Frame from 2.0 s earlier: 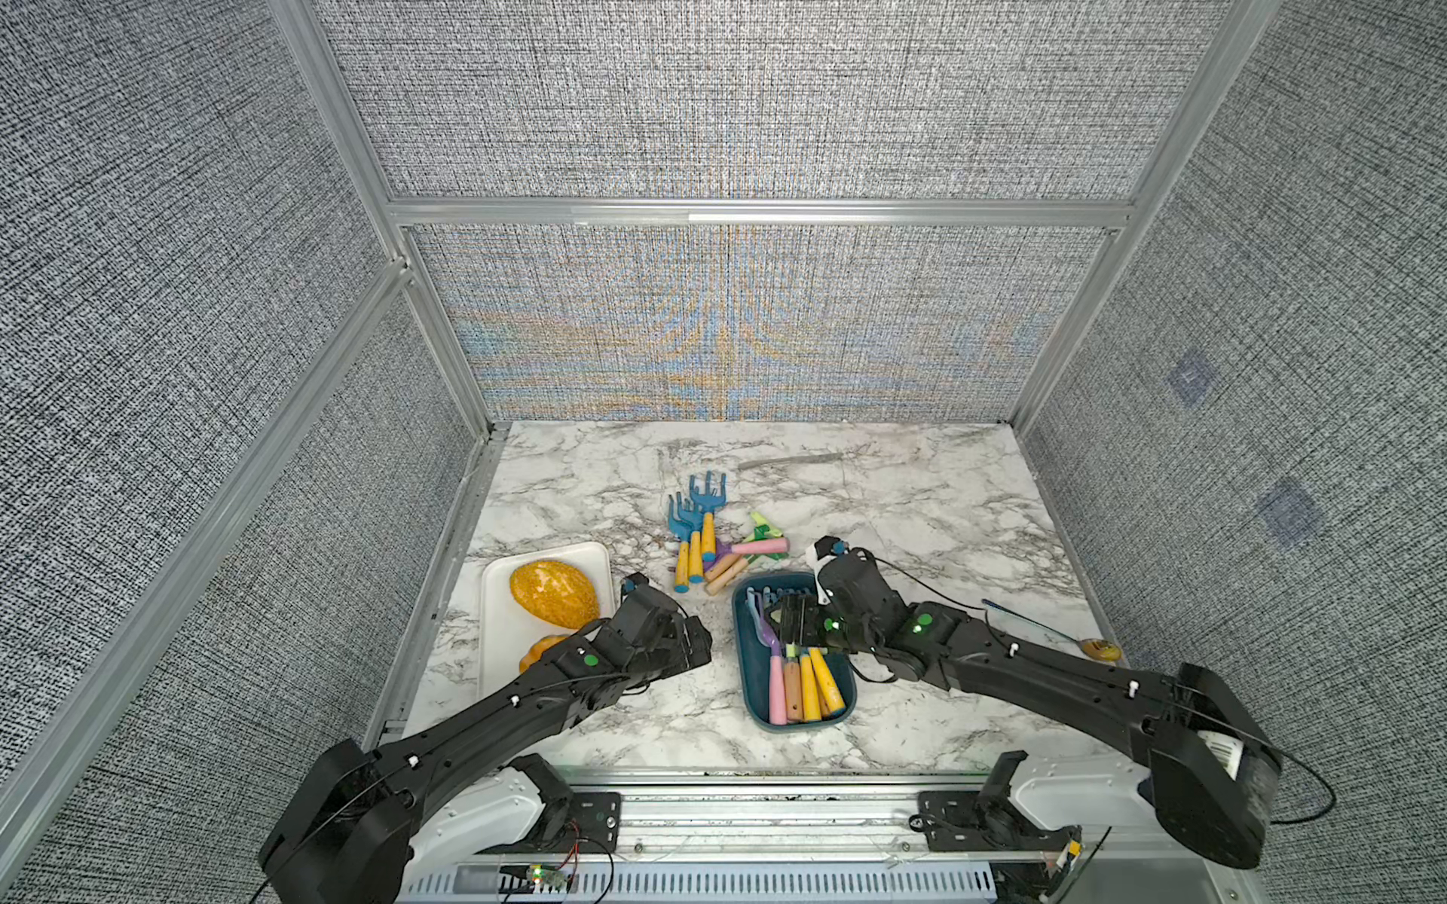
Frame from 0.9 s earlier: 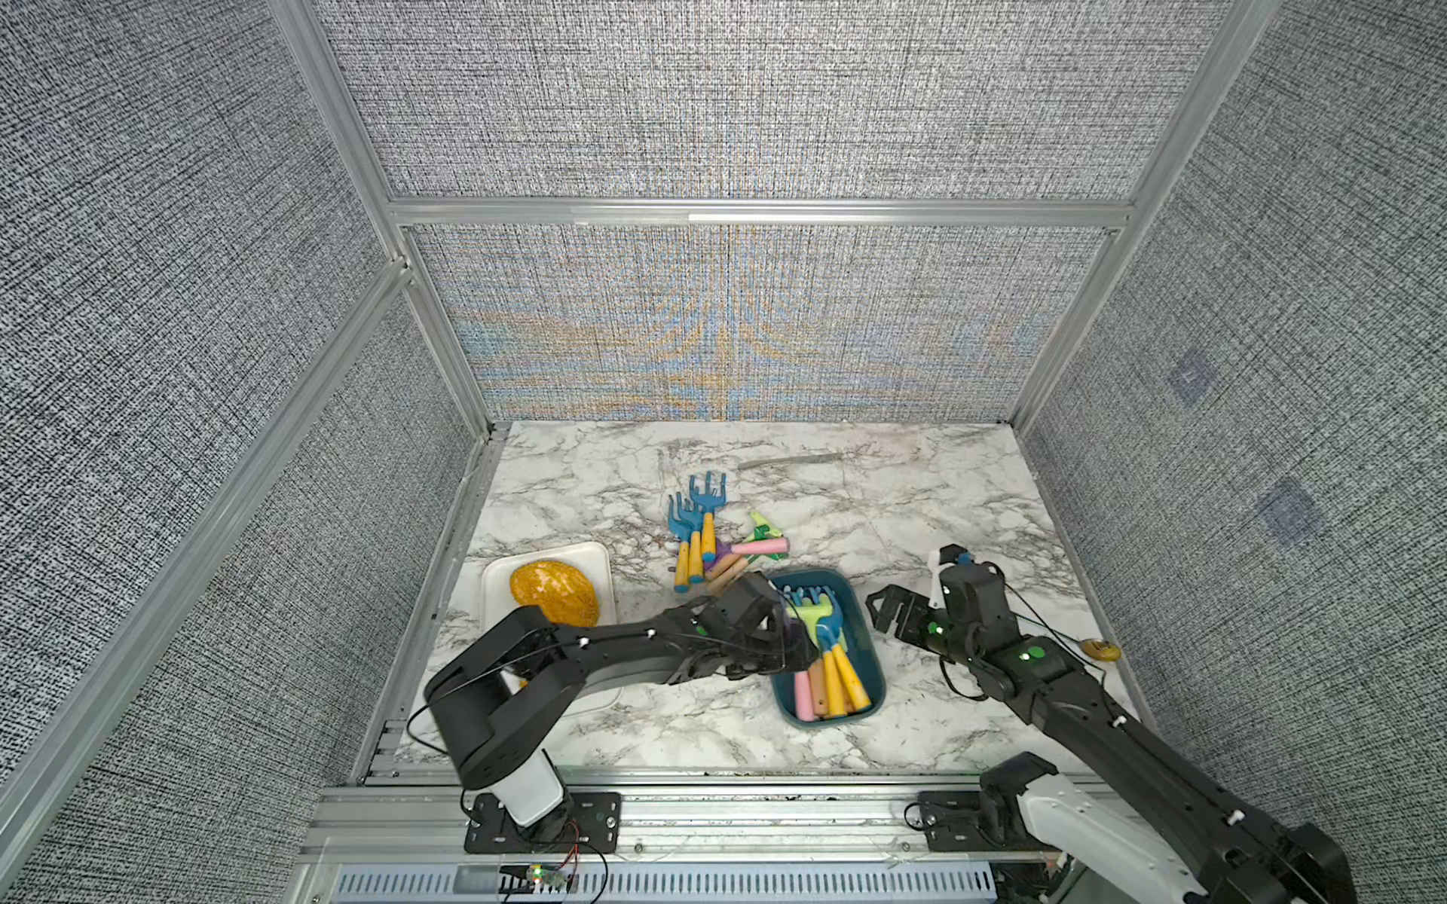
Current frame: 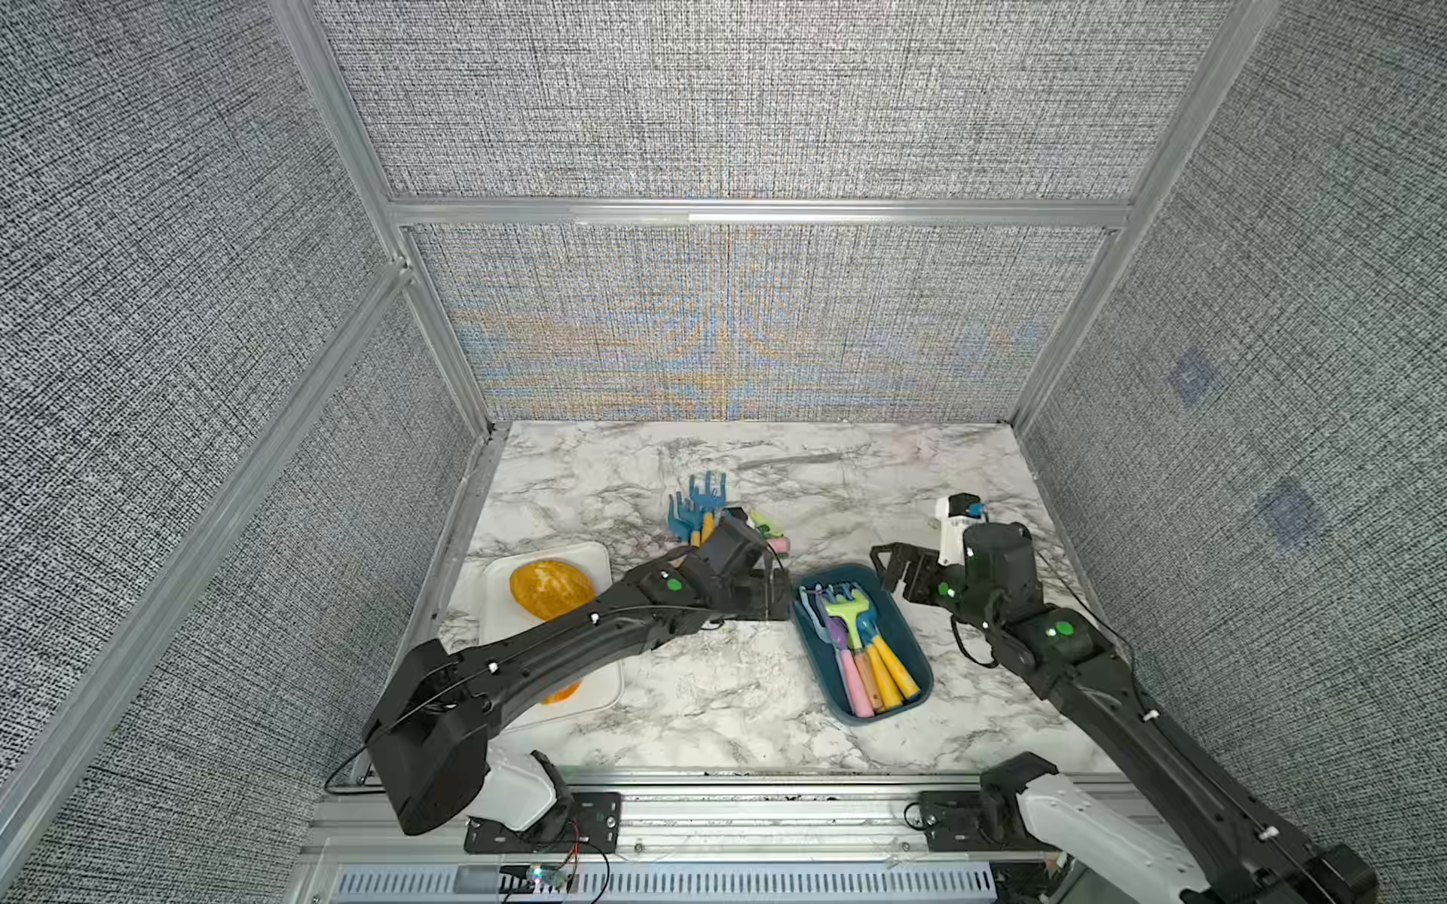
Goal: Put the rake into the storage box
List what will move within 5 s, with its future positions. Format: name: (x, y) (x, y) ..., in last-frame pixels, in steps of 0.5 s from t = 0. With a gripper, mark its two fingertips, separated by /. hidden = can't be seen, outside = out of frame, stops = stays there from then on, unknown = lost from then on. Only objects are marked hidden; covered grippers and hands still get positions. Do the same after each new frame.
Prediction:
purple rake with pink handle: (742, 551) (740, 553) (737, 556) (733, 559) (708, 566) (708, 599) (717, 610) (837, 626) (861, 636) stops
blue rake with yellow handle: (683, 542) hidden hidden (681, 534) (693, 537) (705, 565) (692, 560) stops
blue rake with yellow handle: (708, 518) (708, 518) (708, 518) (709, 517) (723, 503) stops
robot's left gripper: (734, 593)/(791, 593) (648, 562)/(706, 557) (613, 594)/(671, 582) (606, 608)/(664, 594) (605, 613)/(662, 596) (592, 613)/(650, 593) (593, 607)/(649, 587) (605, 613)/(661, 592) (643, 619)/(695, 598) (671, 599)/(707, 583) (678, 593)/(713, 574)
robot's right gripper: (873, 551)/(925, 561) (792, 523)/(823, 518) (732, 528)/(755, 515) (730, 568)/(747, 554) (730, 578)/(739, 569) (726, 627)/(735, 618) (740, 632)/(749, 626) (835, 636)/(848, 633) (865, 644)/(879, 643) (860, 628)/(896, 629) (862, 607)/(915, 616)

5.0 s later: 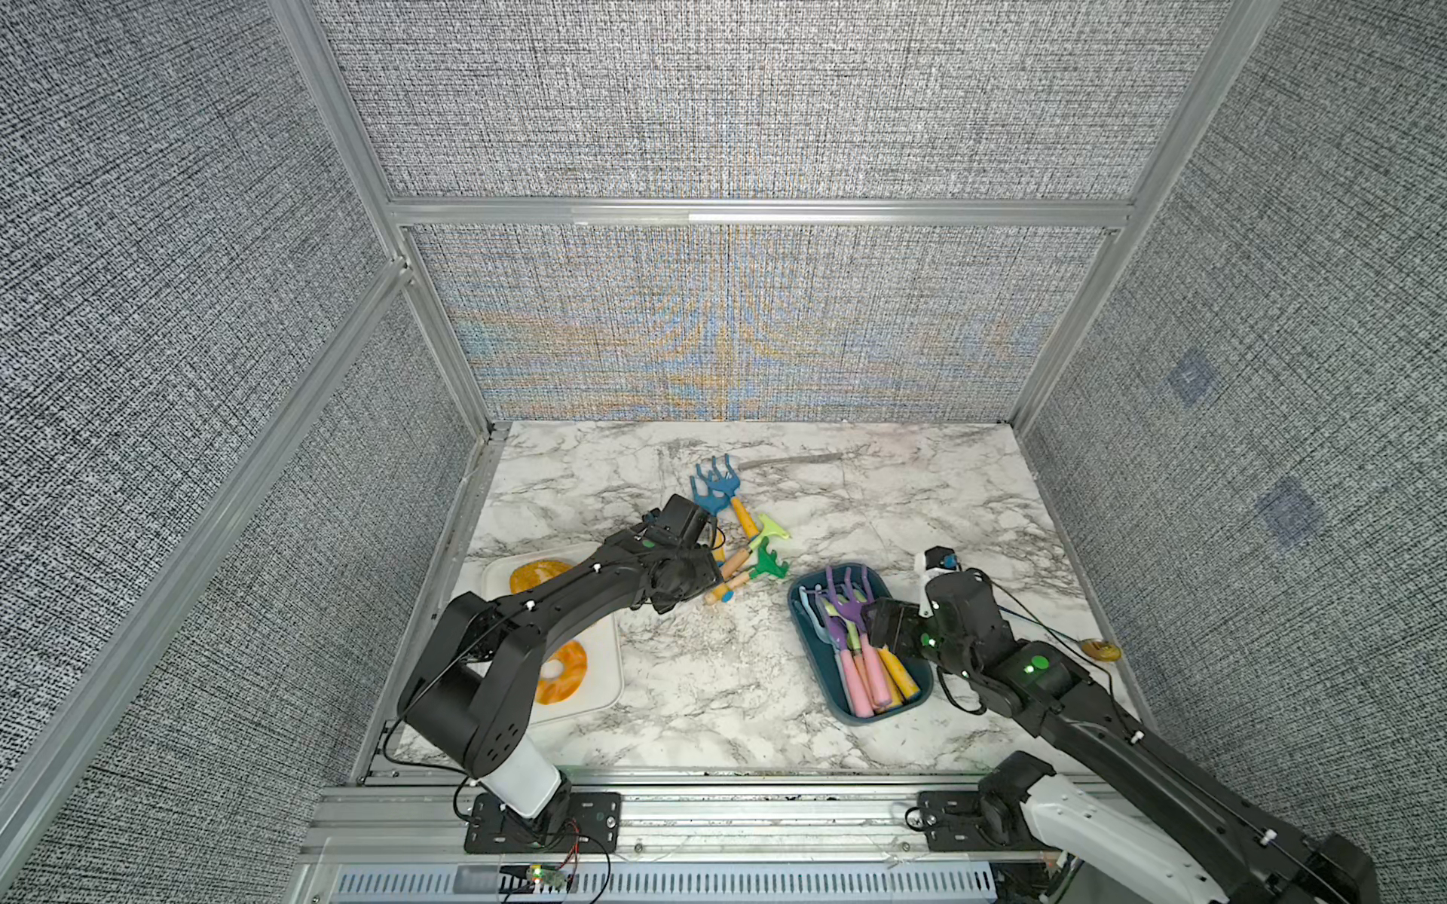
teal storage box: (859, 644) (859, 644) (859, 644) (859, 644) (859, 644) (863, 644) (865, 644) (834, 647) (809, 649) stops
purple rake with pink handle: (866, 640) (866, 640) (866, 640) (866, 640) (866, 640) (868, 640) (868, 640) (841, 646) (821, 651) stops
blue rake with yellow handle: (692, 560) (692, 560) (687, 563) (690, 570) (708, 583) (768, 602) (808, 611) (796, 610) (798, 619) (795, 633) (794, 642)
purple tool with pink handle: (843, 655) (843, 655) (843, 655) (843, 655) (843, 655) (843, 655) (847, 655) (813, 653) (787, 651) stops
blue tool with yellow handle: (882, 646) (882, 646) (882, 646) (882, 646) (882, 646) (882, 646) (882, 646) (853, 657) (832, 664) stops
robot's left gripper: (679, 593)/(713, 575) (686, 592)/(718, 575) (691, 591)/(706, 583) (687, 593)/(695, 590) (696, 602)/(707, 599) (760, 641)/(773, 640) (804, 654)/(818, 654) (788, 647)/(803, 648) (783, 654)/(797, 657) (781, 669)/(797, 672) (736, 630)/(798, 637)
robot's right gripper: (863, 608)/(914, 617) (871, 606)/(925, 618) (875, 604)/(930, 619) (876, 605)/(930, 621) (877, 603)/(931, 620) (903, 594)/(951, 620) (882, 628)/(916, 650) (845, 661)/(864, 671) (868, 626)/(897, 638) (872, 617)/(915, 633) (863, 595)/(910, 606)

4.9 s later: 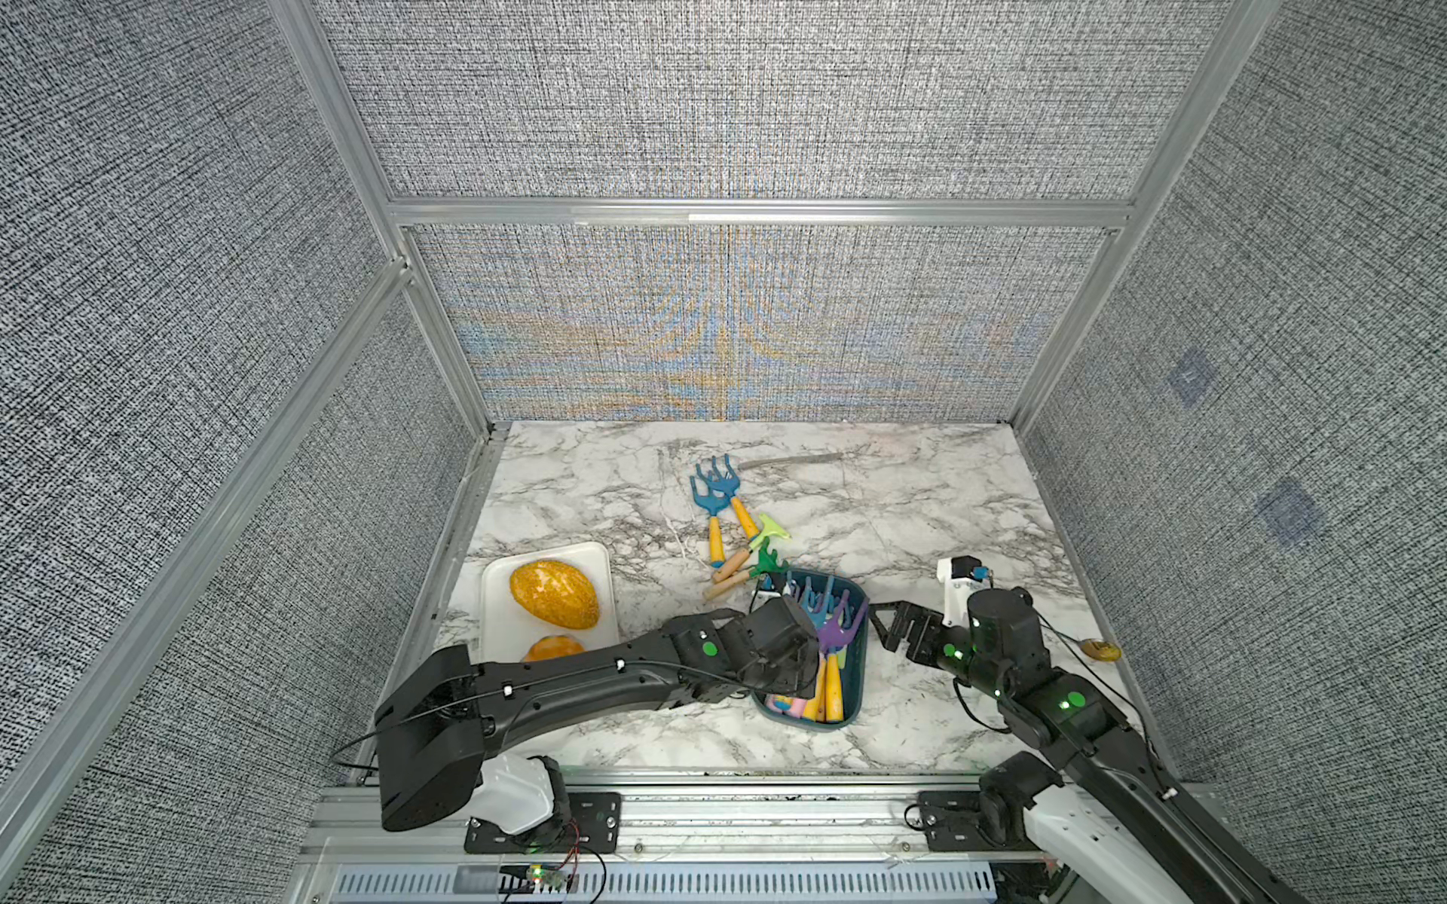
blue rake with yellow handle: (712, 518) (712, 518) (712, 518) (712, 518) (699, 523) (698, 560) (723, 599) (751, 639) (821, 642) (821, 650) (819, 656)
blue rake with yellow handle: (730, 497) (730, 497) (730, 497) (730, 497) (726, 505) (730, 520) (719, 547) (706, 577) stops
robot's left gripper: (756, 652)/(813, 662) (682, 584)/(742, 585) (692, 530)/(731, 529) (701, 526)/(721, 526) (691, 536)/(702, 536) (691, 560)/(704, 560) (659, 603)/(672, 602) (741, 658)/(754, 659) (812, 657)/(826, 660) (821, 661)/(835, 663) (809, 659)/(837, 662)
robot's right gripper: (868, 607)/(913, 620) (842, 548)/(892, 554) (813, 518)/(862, 520) (851, 529)/(903, 532) (876, 546)/(929, 552) (881, 558)/(933, 566) (838, 584)/(877, 579) (846, 578)/(880, 576) (878, 572)/(918, 578) stops

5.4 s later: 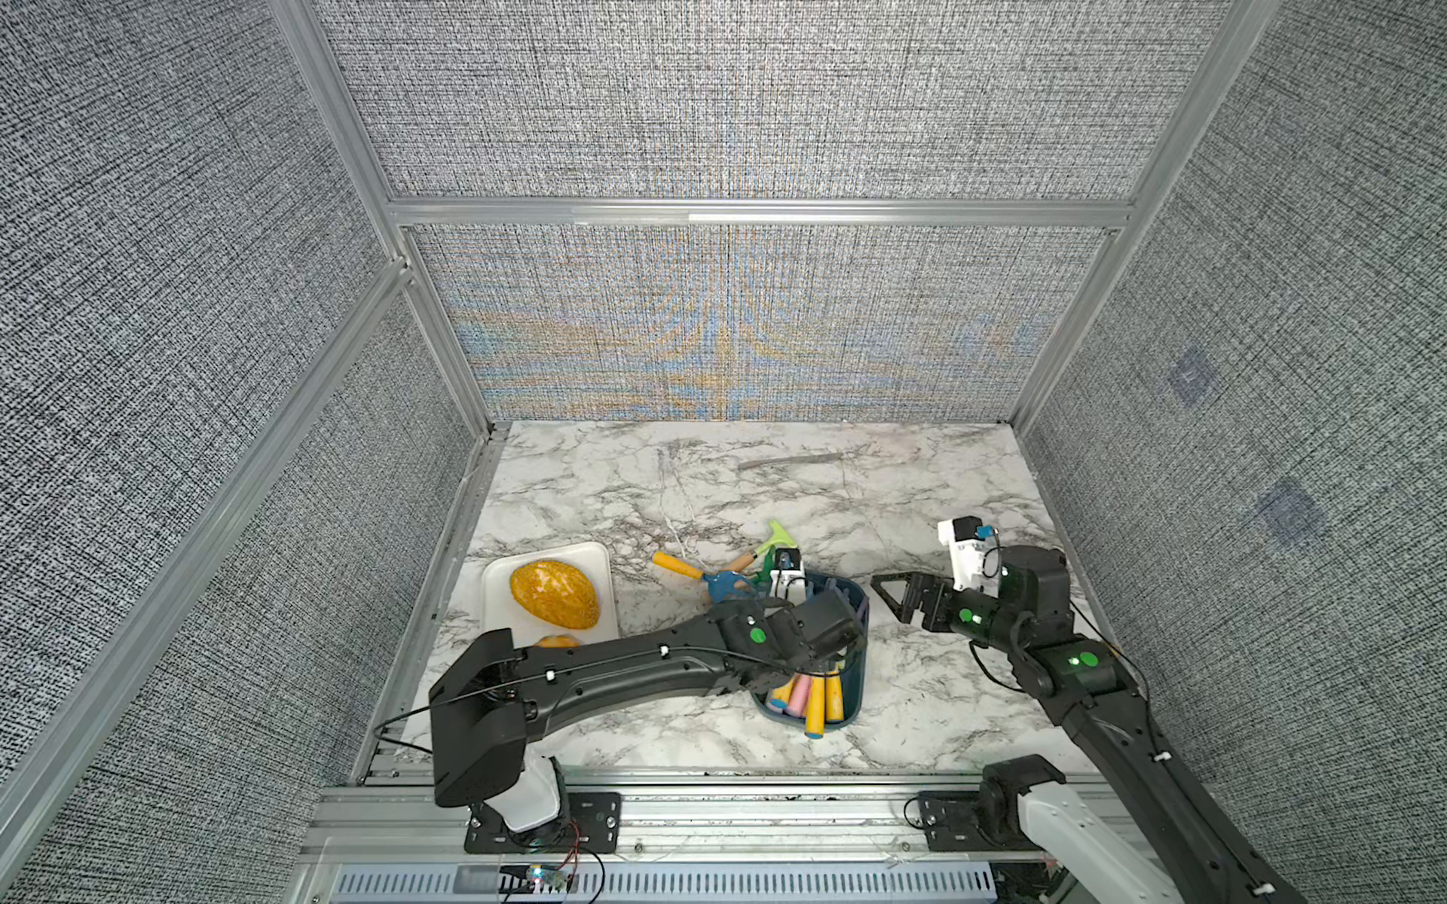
blue rake with yellow handle: (705, 579) (705, 579) (705, 579) (706, 575) (707, 562) (708, 549) (721, 554) (787, 558) (791, 558) (801, 557) (811, 559)
robot's left gripper: (768, 627)/(817, 629) (656, 602)/(714, 592) (668, 546)/(715, 535) (673, 569)/(711, 550) (679, 575)/(695, 561) (679, 522)/(689, 514) (721, 509)/(733, 506) (792, 518)/(801, 515) (792, 523)/(801, 519) (780, 522)/(796, 515) (702, 535)/(751, 521)
robot's right gripper: (872, 579)/(907, 583) (810, 551)/(839, 546) (772, 519)/(802, 513) (790, 538)/(822, 532) (811, 550)/(843, 543) (821, 556)/(854, 549) (818, 542)/(845, 534) (782, 548)/(797, 542) (772, 552)/(787, 546) (784, 545)/(791, 542) (796, 541)/(805, 533)

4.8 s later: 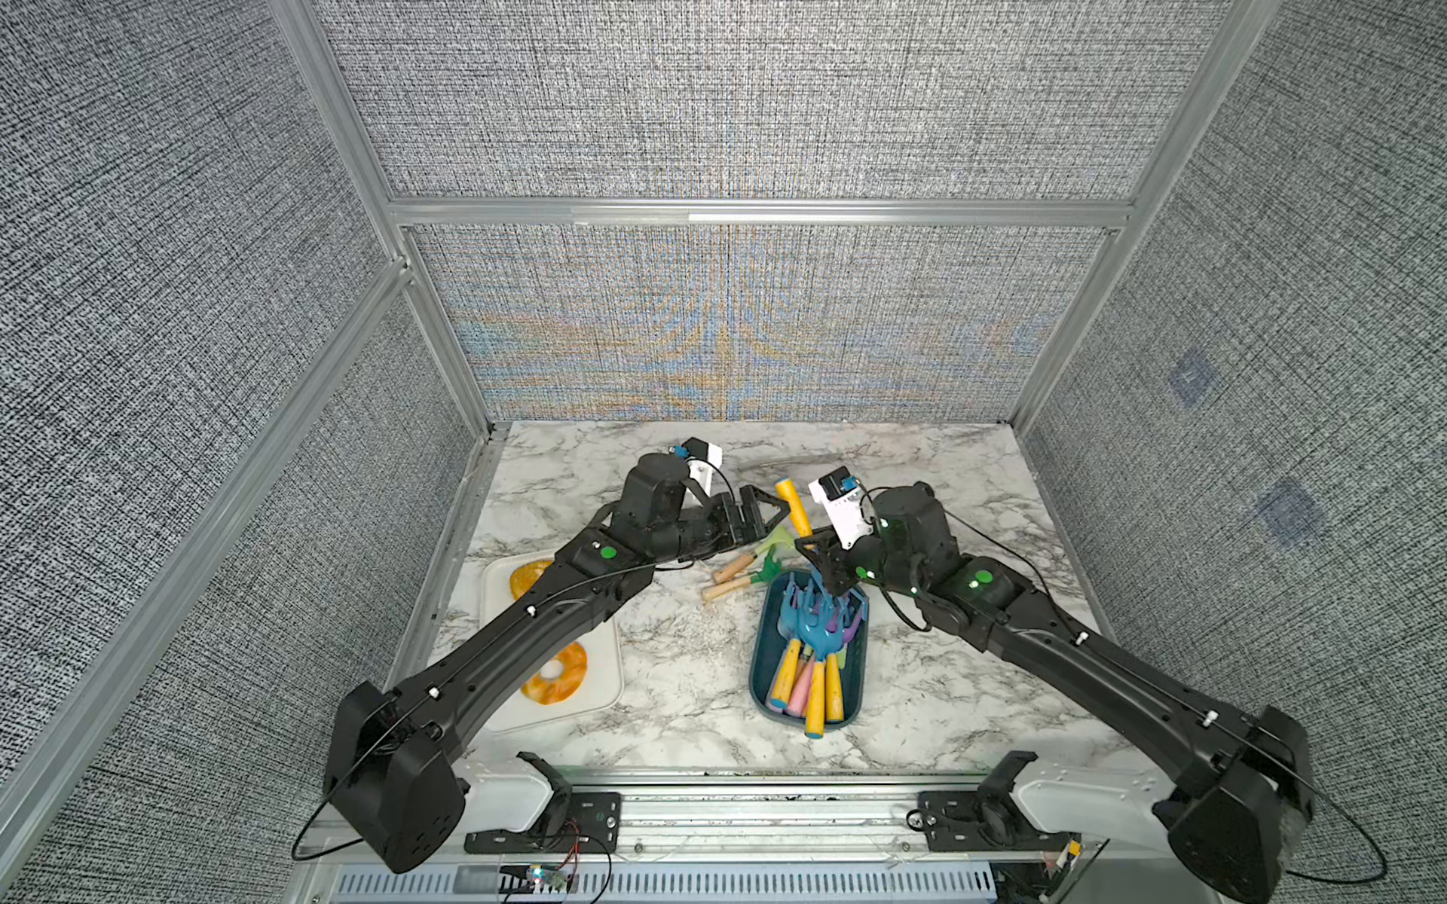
blue rake with yellow handle: (812, 556) (809, 563) (802, 556) (803, 572) (809, 575) (812, 575) (798, 567) (777, 557) (788, 556) (810, 563) (816, 617)
robot's left gripper: (741, 527)/(785, 510) (675, 549)/(729, 542) (676, 581)/(724, 586) (719, 576)/(754, 577) (749, 581)/(777, 584) (772, 615)/(787, 619) (776, 613)/(785, 616) (743, 609)/(756, 610) (777, 613)/(790, 617) (798, 621)/(811, 625) (752, 597)/(809, 612)
robot's right gripper: (798, 542)/(807, 537) (789, 550)/(796, 540) (788, 539)/(789, 528) (792, 576)/(791, 565) (795, 593)/(794, 581) (800, 579)/(799, 567) (796, 579)/(796, 561) (818, 559)/(857, 525) (796, 565)/(817, 579) (798, 558)/(799, 560) (820, 605)/(823, 607)

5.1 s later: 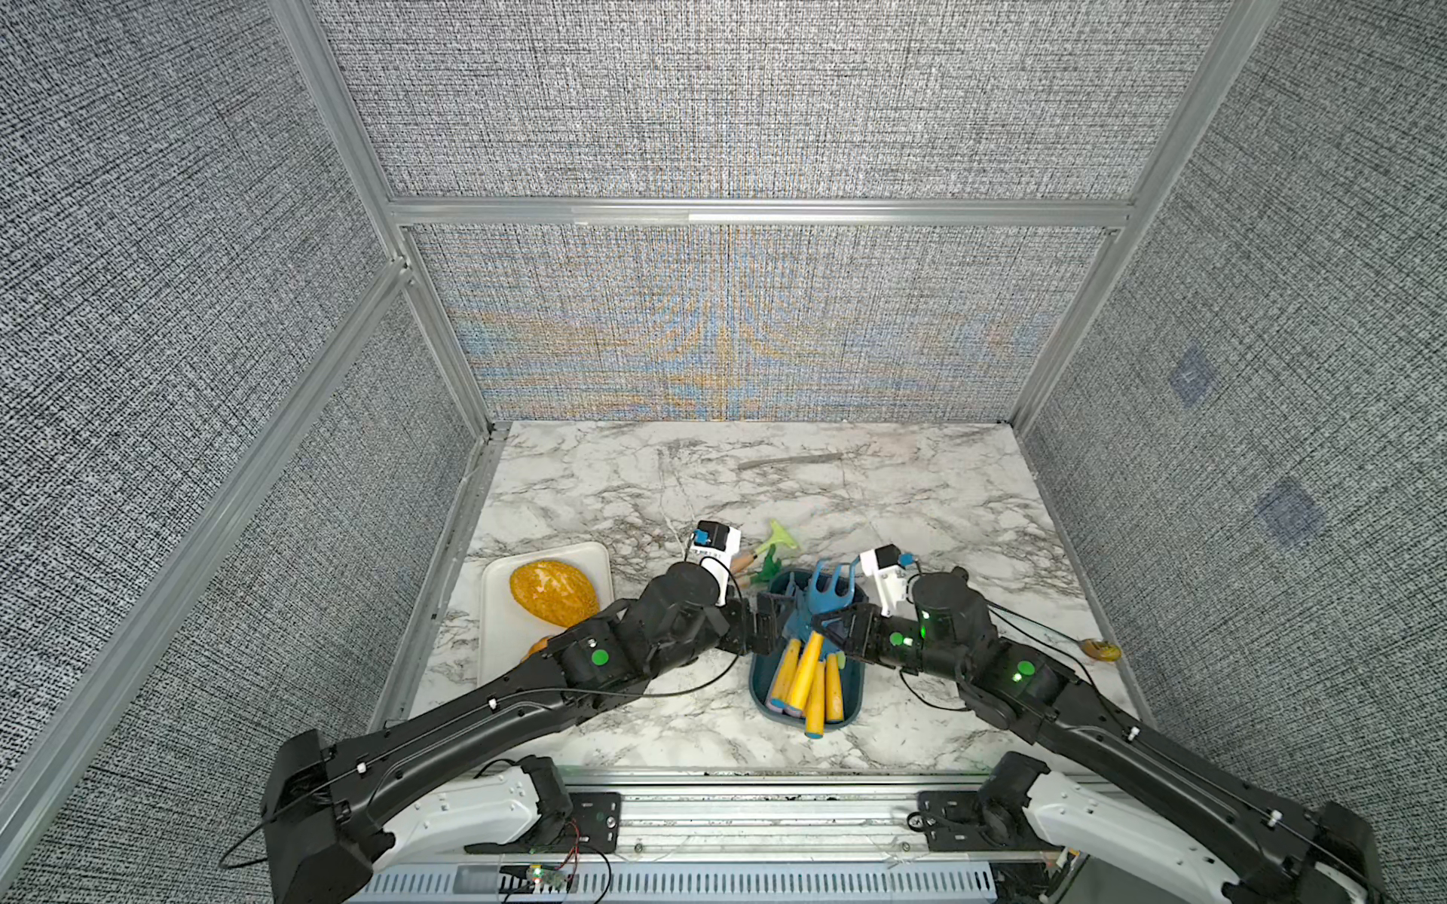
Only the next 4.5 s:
light green rake with wooden handle: (755, 551) (755, 551) (755, 551) (755, 551) (755, 551) (757, 549) (759, 545) (747, 528) (747, 522) (738, 509)
dark green rake with wooden handle: (744, 576) (744, 576) (744, 576) (744, 576) (744, 576) (747, 570) (750, 562) (749, 548) (760, 542) (760, 542)
robot's left gripper: (735, 590)/(791, 602) (698, 599)/(755, 600) (697, 602)/(753, 602) (690, 590)/(746, 589) (700, 564)/(750, 575) (692, 558)/(736, 574) (701, 561)/(742, 581) (722, 546)/(746, 555) (737, 556)/(767, 556) (708, 527)/(740, 520)
robot's right gripper: (813, 620)/(816, 622) (802, 631)/(806, 632) (806, 627)/(812, 628) (806, 615)/(825, 618) (845, 574)/(868, 579) (850, 576)/(872, 582) (854, 571)/(875, 578) (862, 563)/(882, 570) (836, 520)/(856, 529) (787, 508)/(806, 514)

